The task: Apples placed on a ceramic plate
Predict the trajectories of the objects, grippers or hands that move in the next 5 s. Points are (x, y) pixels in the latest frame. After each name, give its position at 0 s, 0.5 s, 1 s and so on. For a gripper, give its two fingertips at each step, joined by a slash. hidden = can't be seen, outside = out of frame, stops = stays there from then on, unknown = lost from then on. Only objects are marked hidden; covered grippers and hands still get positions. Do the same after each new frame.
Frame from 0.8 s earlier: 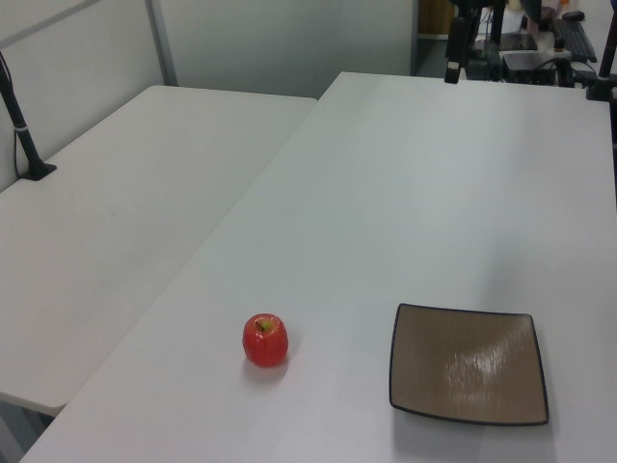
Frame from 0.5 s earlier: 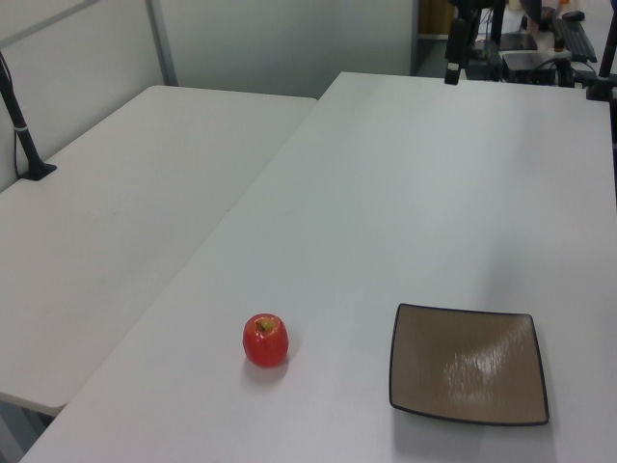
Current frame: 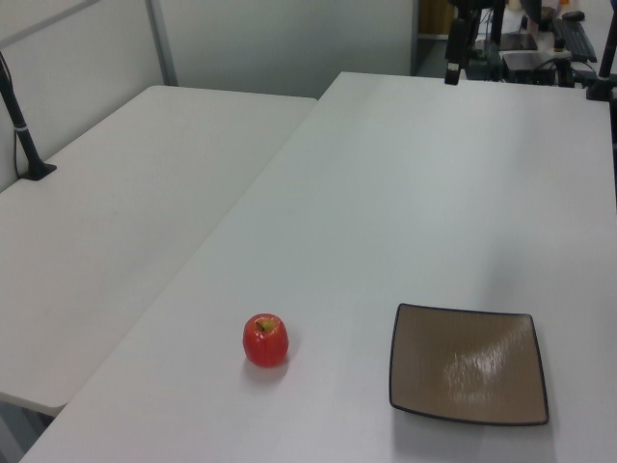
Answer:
red apple: (265, 340) (265, 340) (265, 340) (265, 340) (265, 340) (265, 340) (265, 340) (265, 340) (263, 339) (257, 315) (287, 214)
gripper: (461, 70)/(451, 85) (448, 82)/(439, 98) (380, 102)/(369, 118) (318, 188)/(303, 212) (294, 248)/(280, 277) (274, 291)/(262, 324) (269, 307)/(260, 344) (271, 309)/(260, 347) (268, 323)/(261, 351) (261, 307)/(253, 334) (283, 194)/(270, 215)

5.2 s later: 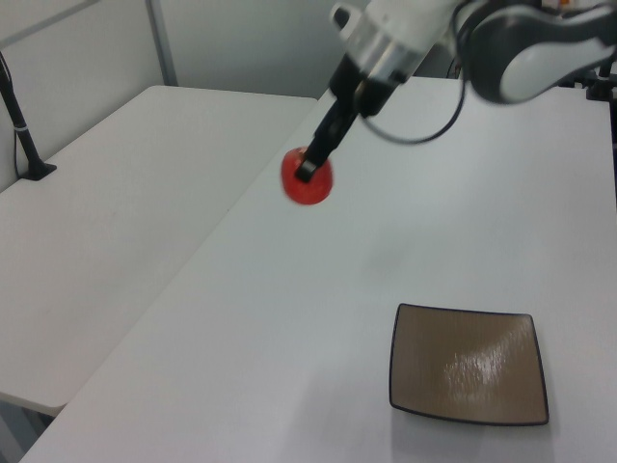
red apple: (307, 176) (410, 160) (475, 257) (481, 323) (467, 350) stops
gripper: (311, 161)/(298, 180) (412, 135)/(409, 154) (473, 233)/(482, 260) (474, 304)/(486, 333) (458, 332)/(471, 362) (453, 330)/(466, 363) (455, 325)/(471, 366) (461, 239)/(472, 279) (474, 107)/(470, 131) (484, 49)/(465, 63) (485, 49)/(467, 63)

